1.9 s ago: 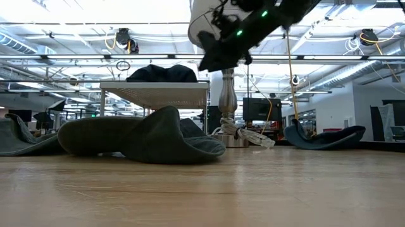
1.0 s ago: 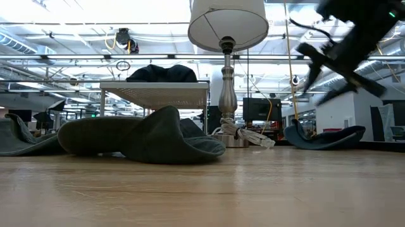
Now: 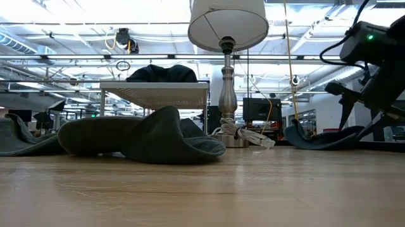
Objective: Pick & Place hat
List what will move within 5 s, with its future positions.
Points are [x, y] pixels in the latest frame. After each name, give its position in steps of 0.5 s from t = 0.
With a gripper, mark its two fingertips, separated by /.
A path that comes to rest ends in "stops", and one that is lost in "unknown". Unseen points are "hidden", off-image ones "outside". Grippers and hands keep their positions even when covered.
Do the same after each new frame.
navy blue baseball cap: [324, 137] [323, 137] [312, 127] [295, 109] [276, 69] [236, 20] hidden hidden hidden hidden hidden
robot's right gripper: [340, 128]/[356, 136] [329, 134]/[343, 140] [327, 142]/[328, 142] [316, 109]/[317, 109] [310, 57]/[310, 58] outside outside outside outside outside outside

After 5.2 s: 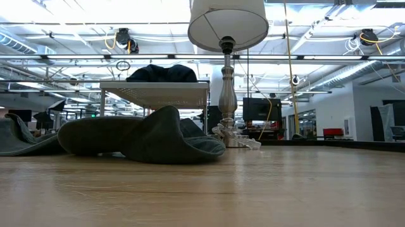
navy blue baseball cap: hidden hidden hidden [124, 14] [134, 3] [142, 22] [154, 40] [163, 51] [162, 52] [166, 56] [166, 61]
robot's left gripper: outside outside outside outside outside outside [159, 11]/[160, 13] [171, 27]/[171, 29] [171, 32]/[171, 35] [176, 38]/[177, 40] [171, 53]/[171, 55]

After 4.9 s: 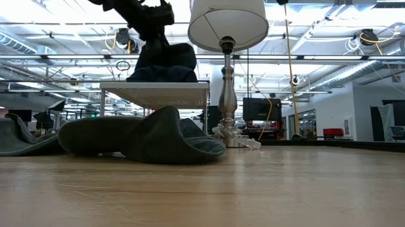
robot's left gripper: [171, 51]/[171, 53] [170, 61]/[170, 62] [173, 81]/[173, 82] [173, 77]/[174, 84] [171, 62]/[171, 69] [164, 46]/[164, 49] [148, 0]/outside outside outside outside outside

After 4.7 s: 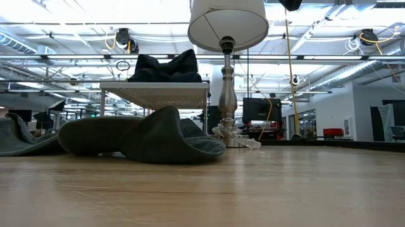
olive green baseball cap: [142, 138] [142, 138] [142, 138] [142, 138] [142, 138] [142, 138] [142, 138] [141, 114] [141, 61] [149, 5] [158, 0]
robot's left gripper: outside outside outside outside [103, 42]/[80, 32] [113, 91]/[99, 92] [109, 123]/[93, 128] [98, 123]/[96, 124] [98, 13]/[97, 12] outside outside

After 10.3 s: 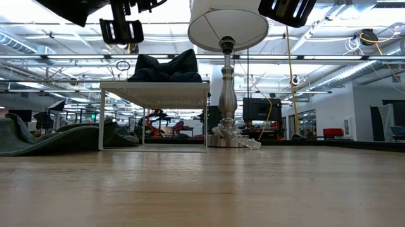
olive green baseball cap: hidden hidden [96, 19] [114, 32] [135, 48] [149, 45] [158, 57] [158, 62] [160, 66] stops
robot's left gripper: outside outside outside outside outside [149, 10]/[149, 10] [163, 35]/[163, 35] [166, 41]/[166, 42] [164, 60]/[164, 61] [170, 54]/[169, 55] [169, 59]/[169, 63]
robot's right gripper: outside outside outside outside/[271, 16] outside/[254, 26] outside/[250, 27] outside/[244, 27] outside/[244, 26] outside/[240, 22] outside/[240, 20] outside/[238, 16]

